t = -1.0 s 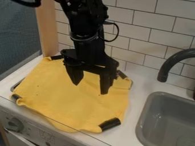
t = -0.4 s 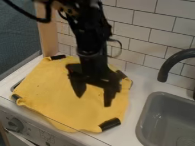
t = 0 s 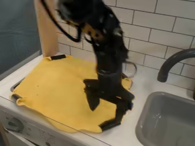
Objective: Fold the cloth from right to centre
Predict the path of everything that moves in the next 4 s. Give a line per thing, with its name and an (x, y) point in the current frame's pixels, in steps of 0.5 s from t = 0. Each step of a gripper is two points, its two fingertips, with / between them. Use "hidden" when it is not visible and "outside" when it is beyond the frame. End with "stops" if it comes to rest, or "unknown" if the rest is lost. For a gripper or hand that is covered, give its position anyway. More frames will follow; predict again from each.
yellow cloth with black corners: (74, 92) (74, 93) (75, 93) (78, 95) (78, 94) (73, 90) (72, 87) stops
black robot gripper: (93, 110)/(118, 122) (99, 119)/(118, 128) (104, 126)/(114, 131) (108, 130)/(114, 132) (108, 122)/(113, 123) (94, 98)/(98, 99) (83, 84)/(87, 84) (77, 82)/(86, 84) (70, 78)/(88, 85)

